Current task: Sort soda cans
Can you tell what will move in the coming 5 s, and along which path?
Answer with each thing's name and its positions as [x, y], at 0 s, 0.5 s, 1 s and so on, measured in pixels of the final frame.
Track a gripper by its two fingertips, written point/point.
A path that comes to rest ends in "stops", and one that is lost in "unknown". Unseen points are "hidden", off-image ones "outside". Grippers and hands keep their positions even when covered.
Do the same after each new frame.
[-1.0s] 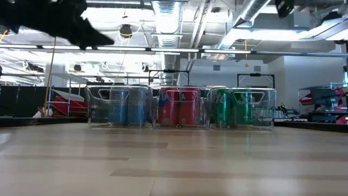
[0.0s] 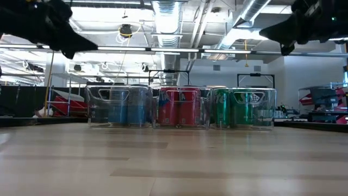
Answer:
robot's left gripper: [96, 48]/[96, 48] [89, 44]/[89, 44] [90, 43]/[90, 43] [89, 53]/[89, 53] [88, 47]/[88, 47] [91, 54]/[91, 54] stops
robot's right gripper: [260, 33]/[260, 33] [277, 30]/[277, 30] [274, 40]/[274, 40] [280, 36]/[280, 36] [282, 37]/[282, 37] [283, 43]/[282, 44] [279, 49]/[278, 50] stops

